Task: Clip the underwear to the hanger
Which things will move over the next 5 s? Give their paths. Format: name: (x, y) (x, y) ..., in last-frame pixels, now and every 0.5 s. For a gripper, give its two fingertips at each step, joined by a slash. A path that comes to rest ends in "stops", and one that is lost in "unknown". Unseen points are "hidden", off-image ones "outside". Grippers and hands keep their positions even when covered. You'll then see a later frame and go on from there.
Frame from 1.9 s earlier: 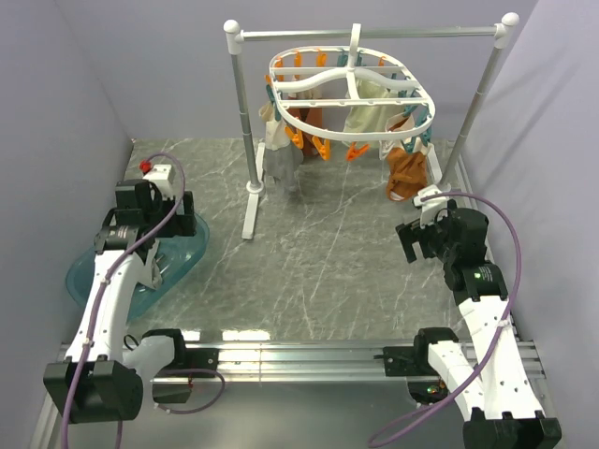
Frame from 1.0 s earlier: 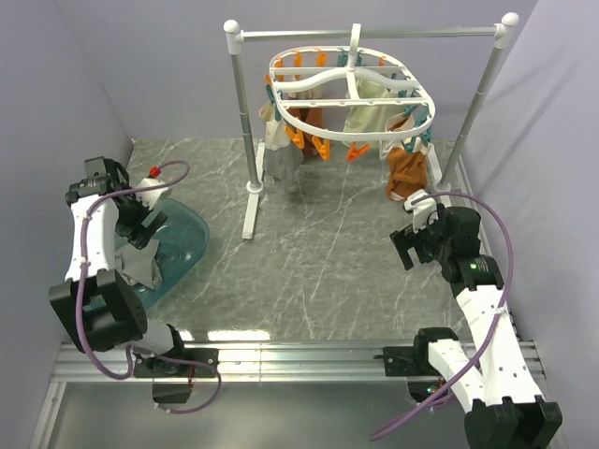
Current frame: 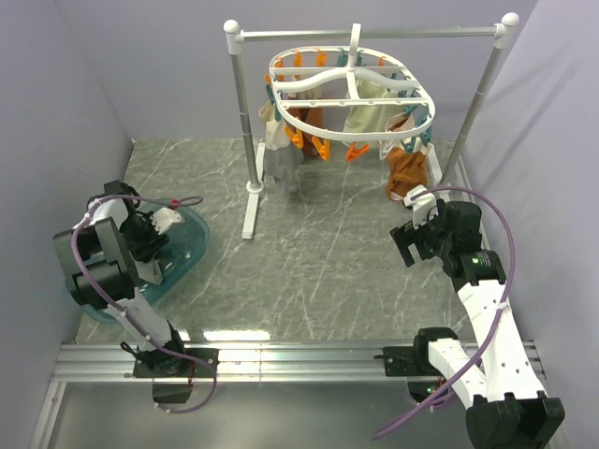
grey underwear with lettered waistband: (137, 263) (147, 236) (166, 219) (242, 236) (276, 270) (303, 301) (306, 309) stops
robot's left gripper: (142, 247)/(149, 261) (148, 242)/(148, 242) (158, 198)/(158, 198) (231, 214)/(231, 214) (284, 274)/(284, 274) (303, 276)/(303, 276) (277, 263)/(277, 267) (277, 255)/(275, 271) (293, 262)/(288, 274) (290, 273)/(286, 282) (288, 277)/(288, 277)
robot's right gripper: (399, 246)/(427, 228) (399, 246)/(427, 228) (393, 245)/(420, 226) (383, 247)/(407, 227) (382, 251)/(393, 242) (380, 251)/(389, 245) (380, 253)/(383, 251) (367, 267)/(369, 265) (366, 273)/(368, 272) stops

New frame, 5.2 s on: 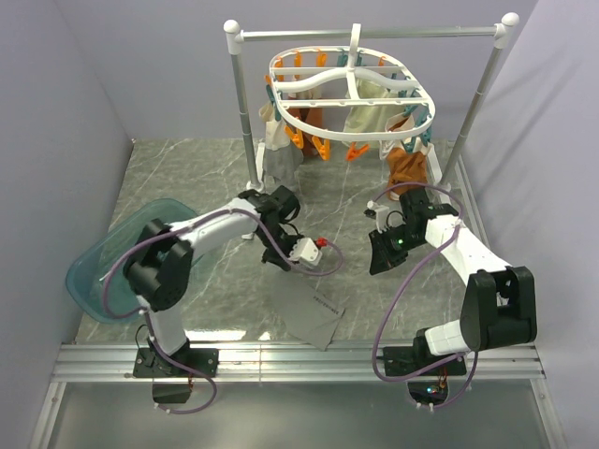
grey underwear with lettered waistband: (307, 308) (291, 291) (267, 286) (265, 285) (264, 284) (263, 283) (275, 279) (299, 274) (304, 280) stops
robot's left gripper: (288, 271)/(288, 271) (274, 251)/(274, 251) (247, 261)/(247, 261) (246, 259)/(246, 259) (245, 256)/(245, 256) (244, 254)/(244, 254) (243, 252)/(243, 252) (249, 259)/(249, 259) (256, 268)/(256, 268) (262, 265)/(262, 265) (267, 261)/(267, 261)
robot's right gripper: (371, 272)/(372, 271) (366, 264)/(367, 263) (342, 253)/(344, 253) (291, 263)/(293, 262) (281, 275)/(284, 273) (284, 277)/(287, 275) (288, 280)/(288, 280) (339, 256)/(339, 256) (347, 270)/(349, 269) (330, 275)/(330, 272) (315, 293)/(314, 288)

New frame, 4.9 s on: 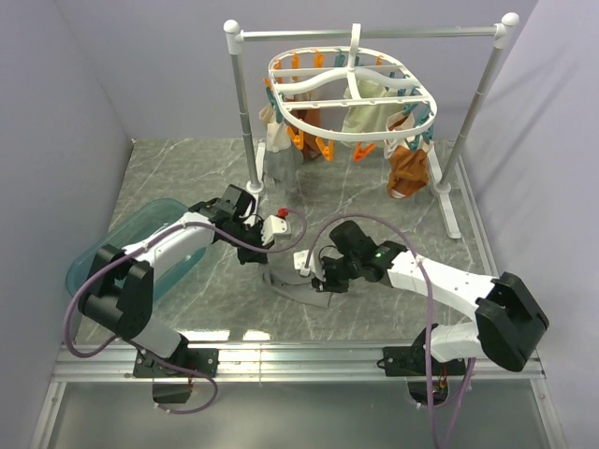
grey underwear with lettered waistband: (302, 280) (302, 280) (301, 280) (301, 280) (301, 280) (301, 280) (304, 283) (307, 255) (326, 269) (332, 280) (316, 285)
robot's left gripper: (266, 262)/(266, 262) (267, 259)/(267, 259) (267, 257)/(267, 257) (265, 256)/(265, 256) (264, 257)/(264, 257) (263, 256)/(263, 256) (262, 255)/(262, 255) (253, 235)/(253, 235) (257, 233)/(257, 233) (283, 260)/(283, 260) (269, 257)/(269, 257)
robot's right gripper: (317, 290)/(316, 285) (310, 293)/(309, 287) (308, 289)/(306, 283) (309, 291)/(307, 285) (311, 290)/(309, 284) (311, 289)/(311, 288) (316, 277)/(316, 277) (355, 239)/(355, 239) (371, 237)/(371, 237) (384, 243)/(384, 243) (353, 244)/(360, 239)

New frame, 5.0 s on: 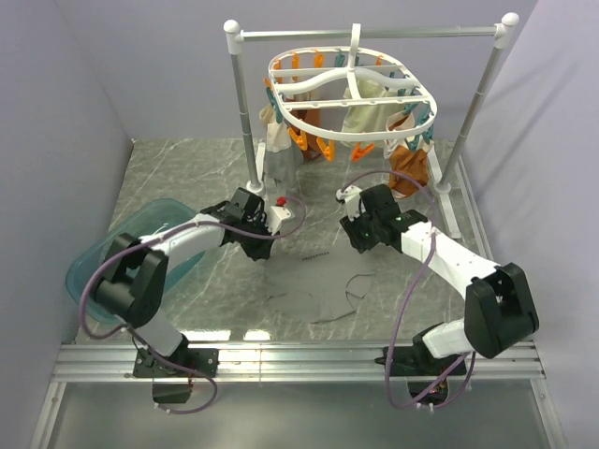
grey underwear with lettered waistband: (316, 285) (310, 277) (310, 277) (310, 277) (322, 272) (330, 265) stops
robot's left gripper: (269, 256)/(269, 256) (262, 242)/(263, 243) (257, 238)/(264, 246) (259, 244)/(264, 249) (272, 245)/(272, 245) (276, 247)/(277, 250) (282, 263)/(286, 278) (268, 258)/(273, 292) (258, 191)/(286, 210) (261, 152)/(286, 164) (274, 140)/(290, 143)
robot's right gripper: (353, 244)/(360, 239) (353, 238)/(359, 236) (347, 244)/(352, 243) (350, 245)/(350, 245) (368, 237)/(368, 237) (372, 227)/(372, 227) (362, 234)/(372, 233) (356, 254)/(369, 251) (379, 236)/(409, 222) (378, 211)/(408, 196) (358, 206)/(383, 186)

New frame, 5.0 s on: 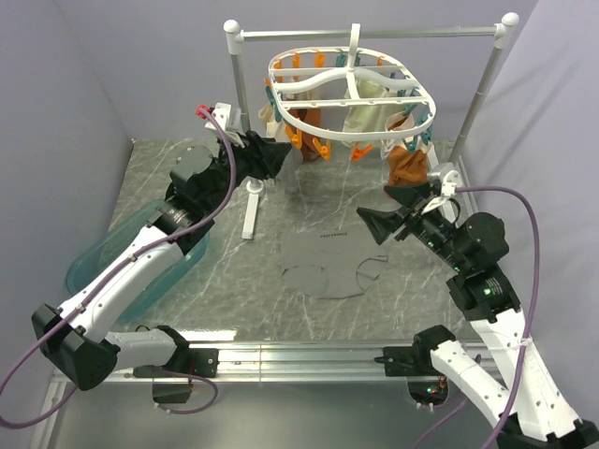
white oval clip hanger: (350, 95) (350, 95) (350, 96) (350, 98) (344, 99) (338, 97) (333, 99) stops
robot's left gripper: (274, 140)/(290, 143) (283, 126)/(295, 128) (290, 126)/(292, 127) (295, 134)/(295, 134) (296, 136)/(296, 136) (297, 143)/(297, 143) (294, 145)/(297, 146) (281, 154)/(295, 161) (290, 143)/(301, 147) (295, 142)/(302, 145) (296, 141)/(302, 143)
robot's right gripper: (358, 206)/(383, 186) (347, 211)/(371, 187) (329, 207)/(350, 182) (301, 184)/(320, 166) (294, 168)/(314, 153) (291, 160)/(304, 150) (293, 156)/(297, 152) (293, 154)/(298, 150) (293, 155)/(297, 151) (294, 154)/(298, 150) (288, 162)/(301, 150)

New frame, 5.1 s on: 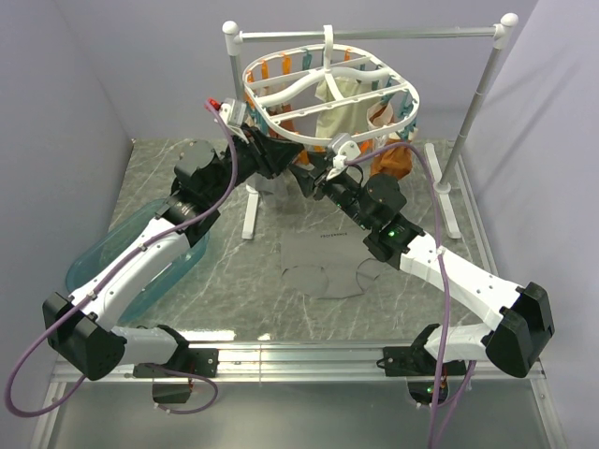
robot's right gripper: (289, 162)/(301, 151) (291, 152)/(295, 148) (292, 149)/(296, 145) (292, 148)/(296, 145) (292, 176)/(308, 160) (292, 242)/(303, 213) (296, 248)/(301, 234) (289, 229)/(293, 222) (282, 236)/(285, 229) (288, 247)/(298, 232) (291, 223)/(311, 217)

